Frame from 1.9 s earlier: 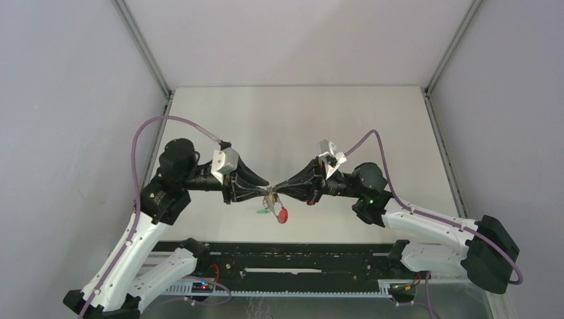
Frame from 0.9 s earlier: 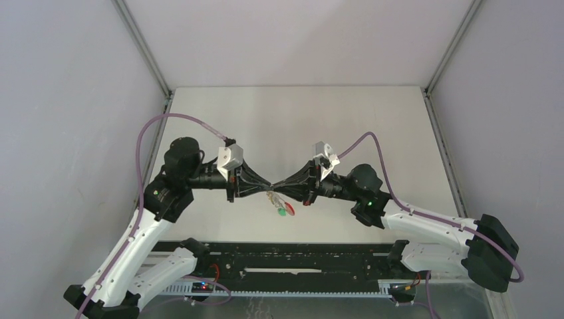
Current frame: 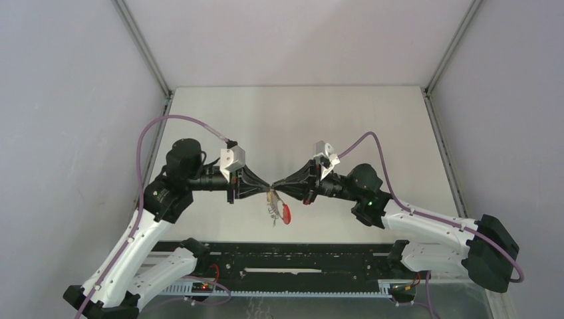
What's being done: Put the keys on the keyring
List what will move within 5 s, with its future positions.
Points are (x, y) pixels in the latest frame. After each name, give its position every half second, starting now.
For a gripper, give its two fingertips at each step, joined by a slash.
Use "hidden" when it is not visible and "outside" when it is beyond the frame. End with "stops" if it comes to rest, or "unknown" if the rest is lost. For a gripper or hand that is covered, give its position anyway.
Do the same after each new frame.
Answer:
metal keyring holder with red handle: (279, 207) (276, 208) (272, 208) (267, 208) (271, 207) (274, 203) (274, 202) (278, 200) (270, 198) (273, 199) (276, 199)
key with green tag: (274, 219) (283, 216) (271, 209) (271, 216) (278, 216) (278, 208) (277, 210) (290, 209) (272, 210) (279, 210) (283, 206)
robot's right gripper: (272, 185)/(272, 185) (273, 186)/(273, 186) (276, 182)/(278, 163) (274, 198)/(273, 185) (269, 194)/(269, 189) (271, 187)/(271, 187) (277, 181)/(277, 181) (273, 182)/(273, 182) stops

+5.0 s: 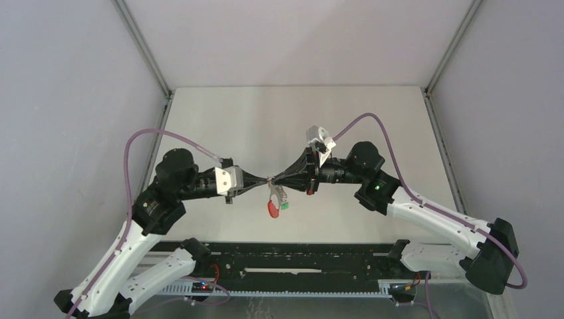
metal keyring holder with red handle: (276, 199) (273, 198) (276, 190) (277, 174) (277, 159) (274, 154) (281, 171) (286, 180) stops
key with green tag: (284, 206) (278, 210) (284, 200) (282, 186) (279, 180) hidden (275, 152) stops
key with yellow tag: (271, 187) (270, 185) (272, 178) (277, 166) (281, 156) (285, 155) (296, 182) (307, 202) stops
robot's left gripper: (268, 181)/(268, 181) (268, 181)/(268, 185) (263, 172)/(270, 203) (272, 177)/(274, 181) (269, 164)/(269, 164) (269, 150)/(269, 150) (281, 174)/(274, 188) (264, 155)/(265, 180) (214, 136)/(236, 148) (200, 150)/(223, 152) (192, 162)/(216, 161)
robot's right gripper: (272, 180)/(272, 180) (272, 181)/(272, 181) (276, 169)/(276, 169) (279, 161)/(279, 161) (278, 161)/(294, 145) (326, 152)/(348, 148) (336, 160)/(359, 158) (340, 158)/(363, 157) (370, 157)/(395, 165) (388, 160)/(411, 171) (381, 158)/(404, 165)

